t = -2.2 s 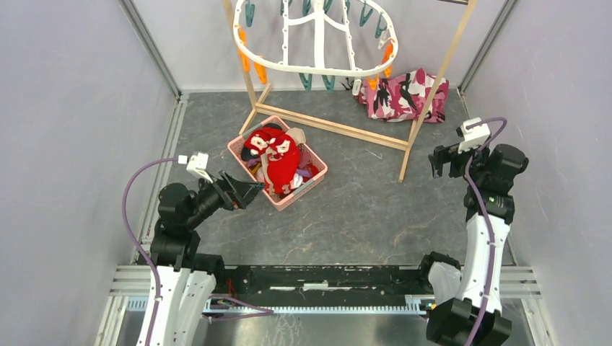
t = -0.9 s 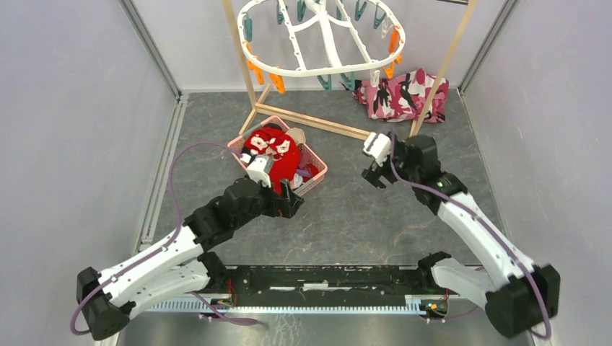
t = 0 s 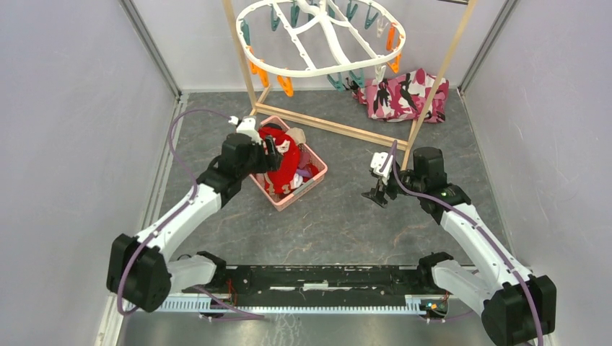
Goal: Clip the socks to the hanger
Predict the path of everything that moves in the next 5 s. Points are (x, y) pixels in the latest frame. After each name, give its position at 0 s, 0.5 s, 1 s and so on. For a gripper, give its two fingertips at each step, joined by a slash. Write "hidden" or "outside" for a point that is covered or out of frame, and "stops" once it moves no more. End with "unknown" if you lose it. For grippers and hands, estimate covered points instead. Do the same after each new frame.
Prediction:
red sock: (283, 165) (283, 165) (283, 164) (283, 163) (302, 178) (323, 199) (335, 213) (338, 214) (343, 215) (347, 217) (349, 218)
robot's left gripper: (265, 158)/(282, 157) (278, 160)/(291, 161) (290, 148)/(299, 148) (295, 146)/(295, 146) (295, 140)/(295, 140) (322, 190)/(322, 190) (334, 208)/(334, 208) (333, 208)/(333, 208) (313, 190)/(322, 210) (339, 200)/(347, 219) (352, 209)/(352, 209)
robot's right gripper: (362, 194)/(369, 171) (362, 196)/(369, 173) (363, 197)/(369, 174) (363, 197)/(369, 174) (362, 199)/(367, 176) (357, 206)/(358, 179) (349, 223)/(343, 200) (346, 210)/(344, 203) (353, 202)/(353, 202) (355, 208)/(355, 208) (355, 209)/(355, 209)

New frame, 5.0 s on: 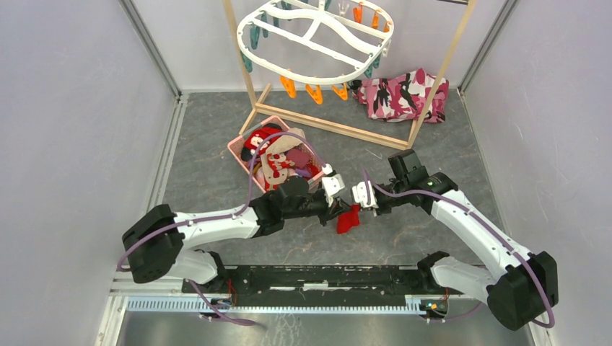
red sock: (349, 218) (341, 223) (333, 221) (336, 212) (336, 214) (334, 217) (336, 216) (341, 217) (345, 215) (343, 212) (336, 203)
robot's left gripper: (351, 209)/(351, 209) (334, 219)/(334, 219) (331, 216)/(331, 216) (334, 205)/(334, 205) (337, 206)/(337, 206) (332, 212)/(332, 212) (332, 210)/(332, 210) (310, 202)/(321, 227) (328, 202)/(337, 225) (340, 211)/(340, 211) (328, 190)/(328, 190)
robot's right gripper: (355, 209)/(355, 209) (356, 219)/(352, 205) (351, 231)/(343, 209) (345, 232)/(336, 210) (348, 227)/(339, 207) (346, 220)/(342, 208) (345, 208)/(345, 208) (351, 205)/(351, 205) (354, 206)/(354, 206) (354, 206)/(354, 205) (365, 149)/(367, 125)

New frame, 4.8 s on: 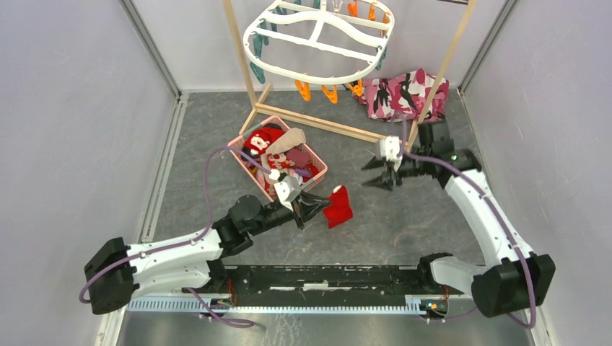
red sock: (338, 207) (335, 199) (332, 191) (333, 193) (333, 193) (332, 193) (332, 193) (333, 194) (333, 194) (336, 190) (346, 170)
robot's left gripper: (331, 200)/(331, 200) (327, 188)/(327, 188) (328, 186)/(328, 186) (327, 186)/(327, 186) (327, 187)/(327, 187) (328, 188)/(328, 188) (328, 188)/(328, 188) (328, 188)/(328, 188) (328, 188)/(328, 188) (330, 187)/(330, 187) (344, 162)/(344, 162)
robot's right gripper: (362, 184)/(361, 170) (358, 131)/(367, 99) (355, 111)/(376, 87) (345, 108)/(367, 87) (341, 99)/(363, 82) (339, 93)/(361, 78) (329, 94)/(350, 78) (329, 90)/(349, 76) (332, 83)/(347, 73) (339, 79)/(343, 76) (332, 87)/(336, 84)

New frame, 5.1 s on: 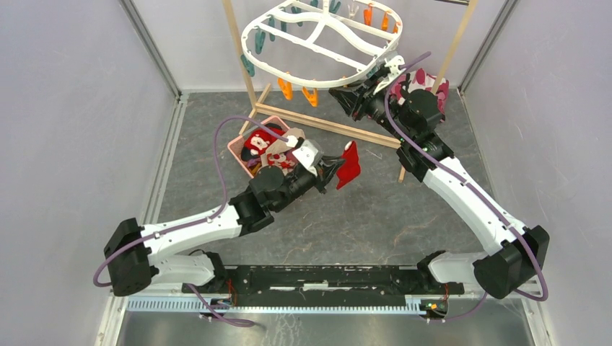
red sock: (348, 165) (339, 163) (331, 177) (329, 188) (329, 197) (332, 195) (334, 193) (338, 194) (341, 194) stops
robot's left gripper: (345, 158)/(345, 158) (342, 152)/(342, 152) (329, 170)/(329, 170) (328, 185)/(328, 185) (324, 191)/(324, 191) (325, 189)/(325, 189) (327, 188)/(327, 188) (332, 191)/(332, 191) (337, 189)/(337, 189) (337, 185)/(337, 185) (313, 171)/(330, 192)
robot's right gripper: (331, 88)/(335, 86) (322, 101)/(339, 84) (344, 129)/(361, 101) (348, 197)/(345, 167) (350, 209)/(345, 179) (349, 212)/(343, 183) (349, 212)/(343, 187) (347, 197)/(346, 172) (343, 195)/(341, 177) (343, 181)/(343, 180) (346, 183)/(346, 183)

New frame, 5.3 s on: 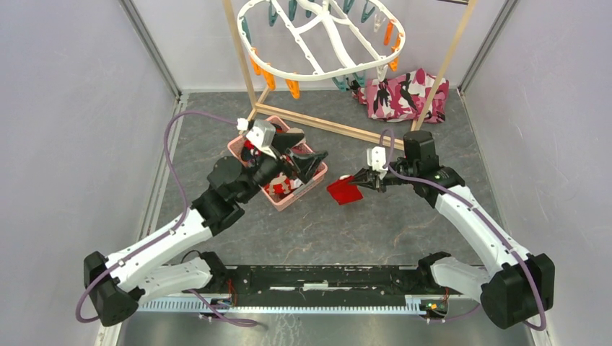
red sock: (345, 190) (345, 191) (344, 192) (343, 193) (343, 193) (343, 194) (340, 185) (318, 154) (305, 136) (300, 126) (300, 121)
robot's left gripper: (306, 135)/(326, 151) (278, 111)/(299, 116) (285, 92)/(304, 96) (286, 83)/(302, 86) (283, 74)/(297, 77) (284, 72)/(294, 74) (287, 73)/(292, 74) (292, 72)/(296, 73) (295, 73)/(299, 74) (297, 74)/(301, 75) (299, 77)/(303, 78)
robot's right gripper: (347, 181)/(347, 181) (347, 182)/(347, 182) (347, 183)/(347, 183) (347, 183)/(347, 183) (347, 184)/(347, 184) (347, 185)/(347, 185) (346, 182)/(346, 182) (317, 140)/(317, 140) (308, 115)/(308, 115) (303, 109)/(303, 109) (307, 102)/(307, 102)

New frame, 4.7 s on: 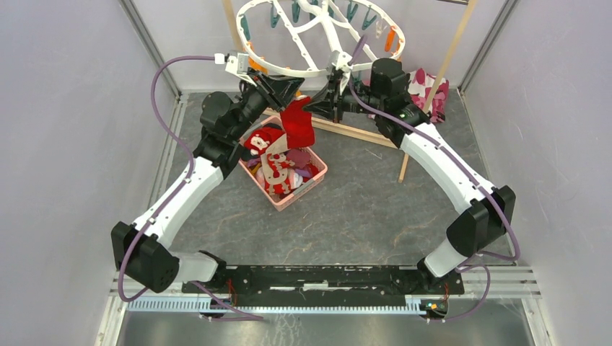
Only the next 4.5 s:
robot's left gripper: (299, 76)/(302, 77) (299, 77)/(303, 78) (300, 77)/(304, 78) (301, 79)/(304, 80) (301, 79)/(304, 81) (298, 79)/(309, 83) (283, 95)/(299, 102) (266, 162)/(281, 166) (263, 171)/(274, 169) (265, 163)/(275, 161)
robot's right gripper: (303, 106)/(303, 106) (307, 103)/(307, 103) (307, 106)/(307, 106) (307, 104)/(307, 104) (308, 99)/(308, 99) (308, 100)/(309, 98) (317, 122)/(324, 104) (351, 186)/(354, 162) (357, 191)/(359, 167) (358, 192)/(360, 169)

